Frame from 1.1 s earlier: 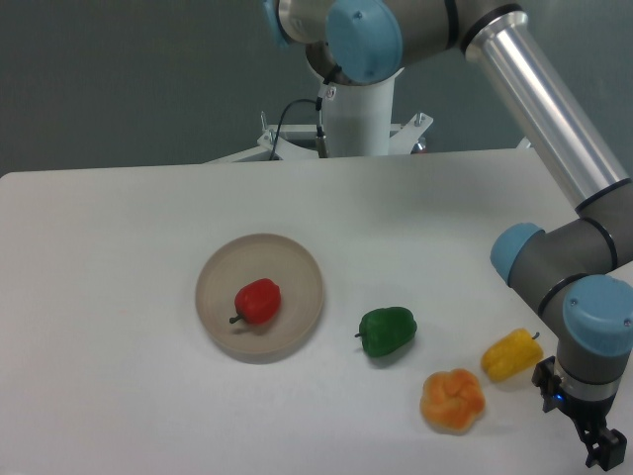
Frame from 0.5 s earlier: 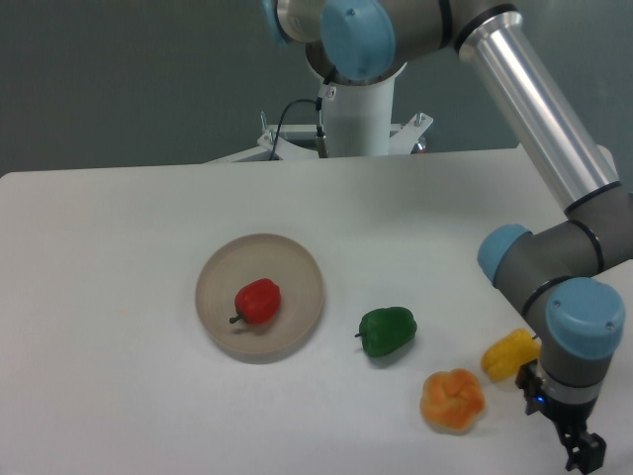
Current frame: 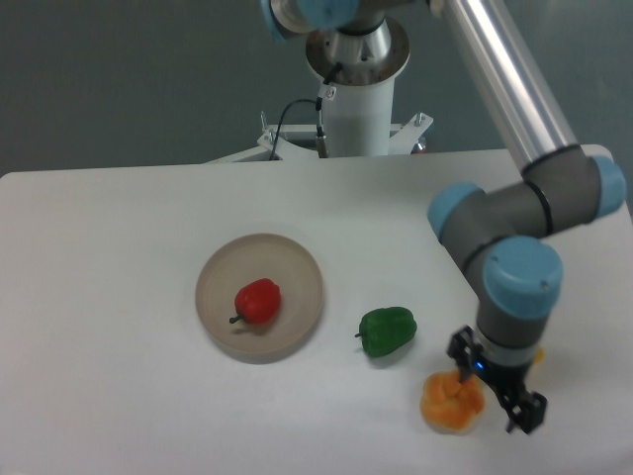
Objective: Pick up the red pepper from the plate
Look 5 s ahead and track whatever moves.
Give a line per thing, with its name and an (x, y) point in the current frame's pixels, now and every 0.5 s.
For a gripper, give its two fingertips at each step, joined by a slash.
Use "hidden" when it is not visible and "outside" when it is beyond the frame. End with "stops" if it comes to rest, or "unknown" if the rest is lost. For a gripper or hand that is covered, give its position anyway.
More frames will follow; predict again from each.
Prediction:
red pepper: (257, 302) (257, 302) (257, 302) (257, 302) (257, 302) (257, 302) (257, 302) (257, 302) (284, 311) (318, 323) (345, 332)
robot gripper: (464, 378)/(511, 428) (381, 315)/(426, 359) (310, 276)/(350, 317) (260, 272)/(298, 308) (246, 277)/(285, 311) (241, 279)/(280, 313) (238, 281)/(278, 314) (237, 285)/(275, 317) (264, 294)/(302, 327) (300, 305)/(338, 339) (328, 313)/(366, 348)

